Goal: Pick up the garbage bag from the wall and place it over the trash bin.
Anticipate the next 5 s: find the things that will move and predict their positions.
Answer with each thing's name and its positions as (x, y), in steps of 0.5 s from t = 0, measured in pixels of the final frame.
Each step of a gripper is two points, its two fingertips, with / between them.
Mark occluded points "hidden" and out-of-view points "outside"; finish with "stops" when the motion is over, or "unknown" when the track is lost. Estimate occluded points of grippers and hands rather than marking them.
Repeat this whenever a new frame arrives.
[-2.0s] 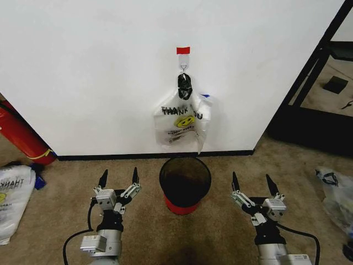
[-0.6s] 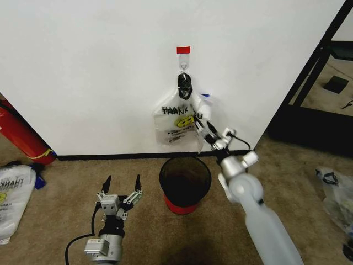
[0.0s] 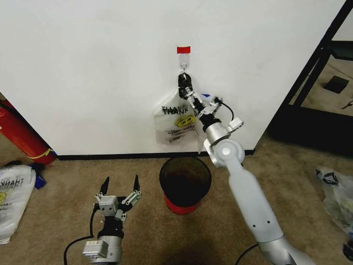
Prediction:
translucent plastic bag with blue handles: (184, 119) (184, 119) (184, 119) (184, 119) (186, 119) (188, 118) (190, 117) (190, 124) (190, 131) (190, 139) (196, 137)
robot's left gripper: (110, 178)/(136, 176) (105, 174)/(132, 172) (103, 172)/(130, 169) (103, 173)/(130, 170) (104, 173)/(131, 170) (106, 172)/(133, 170) (109, 172)/(136, 169) stops
robot's right gripper: (194, 93)/(188, 83) (190, 91)/(187, 85) (188, 90)/(187, 87) (187, 91)/(187, 91) (189, 118)/(189, 118) (193, 135)/(193, 135) (197, 156)/(196, 156) (195, 179)/(195, 179) (189, 197)/(189, 197) (193, 205)/(193, 205) (209, 194)/(209, 194)

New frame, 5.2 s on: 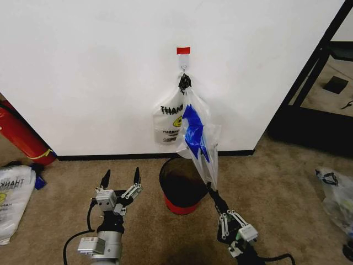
translucent plastic bag with blue handles: (199, 136) (205, 137) (203, 135) (200, 131) (199, 130) (200, 130) (200, 130) (197, 130) (195, 131) (193, 131) (191, 132)
robot's left gripper: (111, 171)/(137, 169) (111, 171)/(137, 169) (123, 163)/(148, 162) (161, 147)/(184, 149) (180, 129)/(199, 129) (188, 132)/(200, 132) (192, 134)/(194, 134) (183, 125)/(183, 125) (175, 128)/(175, 128) (181, 131)/(181, 131) (179, 134)/(179, 134)
robot's right gripper: (216, 196)/(216, 196) (221, 202)/(221, 202) (219, 193)/(219, 193) (220, 170)/(220, 170) (223, 173)/(223, 173) (224, 172)/(224, 172) (224, 172)/(224, 172) (230, 170)/(230, 170) (251, 161)/(238, 163) (257, 130)/(231, 144) (273, 128)/(246, 143)

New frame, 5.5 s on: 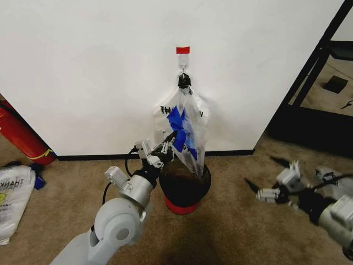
translucent plastic bag with blue handles: (189, 132) (191, 131) (192, 130) (191, 130) (192, 130) (192, 130) (192, 129) (192, 129) (193, 131) (197, 145) (200, 163)
robot's left gripper: (176, 133)/(176, 133) (192, 132)/(192, 132) (189, 131)/(189, 131) (188, 132)/(188, 132) (187, 132)/(187, 132) (188, 132)/(188, 132) (186, 132)/(186, 132) (168, 135)/(168, 135) (167, 144)/(167, 144) (165, 162)/(165, 162) (162, 159)/(162, 159)
robot's right gripper: (269, 159)/(247, 179) (251, 125)/(232, 149) (232, 125)/(216, 145) (211, 132)/(199, 154) (199, 136)/(193, 159) (198, 144)/(195, 154) (200, 142)/(200, 142) (212, 126)/(212, 126) (222, 137)/(222, 137) (233, 160)/(233, 160) (239, 143)/(238, 143)

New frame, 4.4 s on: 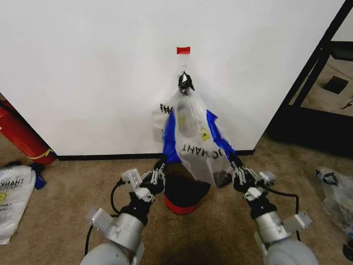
translucent plastic bag with blue handles: (196, 139) (200, 166) (196, 152) (187, 151) (177, 156) (179, 165) (182, 173) (184, 177) (186, 181) (184, 183) (185, 185)
robot's left gripper: (165, 158)/(166, 158) (163, 164)/(163, 164) (164, 141)/(164, 141) (155, 138)/(156, 138) (158, 149)/(158, 149) (158, 164)/(158, 164) (154, 182)/(154, 182) (153, 197)/(153, 197) (155, 203)/(155, 203) (153, 212)/(153, 212) (156, 216)/(156, 216)
robot's right gripper: (231, 154)/(231, 154) (238, 153)/(238, 153) (234, 123)/(234, 123) (207, 122)/(207, 122) (201, 139)/(201, 139) (204, 154)/(204, 154) (213, 167)/(213, 167) (217, 179)/(217, 179) (224, 181)/(224, 181) (219, 185)/(219, 185) (220, 185)/(220, 185)

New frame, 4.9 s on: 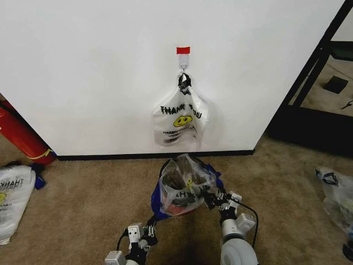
translucent plastic bag with blue handles: (185, 185) (185, 183) (185, 182) (186, 181) (186, 181) (186, 181) (186, 181) (186, 181) (185, 181) (184, 179) (183, 176)
robot's left gripper: (156, 216)/(156, 216) (157, 208)/(157, 208) (159, 204)/(159, 204) (155, 204)/(157, 204) (146, 204)/(159, 203) (150, 181)/(171, 183) (156, 174)/(174, 176) (161, 175)/(168, 176) (164, 176)/(164, 176) (160, 170)/(160, 170) (157, 166)/(157, 166)
robot's right gripper: (220, 185)/(220, 185) (218, 180)/(218, 180) (217, 177)/(217, 177) (220, 178)/(216, 177) (239, 184)/(225, 180) (230, 160)/(213, 164) (208, 152)/(193, 159) (195, 154)/(187, 160) (192, 158)/(191, 158) (192, 151)/(192, 151) (192, 147)/(192, 147)

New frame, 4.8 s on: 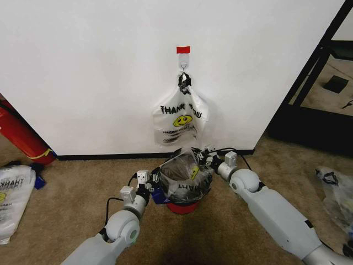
robot's left gripper: (158, 168)/(158, 168) (155, 166)/(156, 166) (155, 165)/(155, 165) (148, 172)/(157, 172) (145, 173)/(165, 174) (160, 164)/(178, 169) (175, 163)/(187, 169) (175, 152)/(184, 158) (174, 153)/(183, 160) (175, 161)/(177, 163) (174, 157)/(174, 157)
robot's right gripper: (192, 148)/(192, 148) (192, 147)/(192, 147) (192, 145)/(192, 145) (200, 147)/(193, 150) (216, 147)/(200, 155) (258, 181)/(237, 185) (262, 189)/(239, 192) (265, 190)/(243, 193) (265, 191)/(242, 194) (260, 193)/(238, 196) (259, 193)/(238, 196)

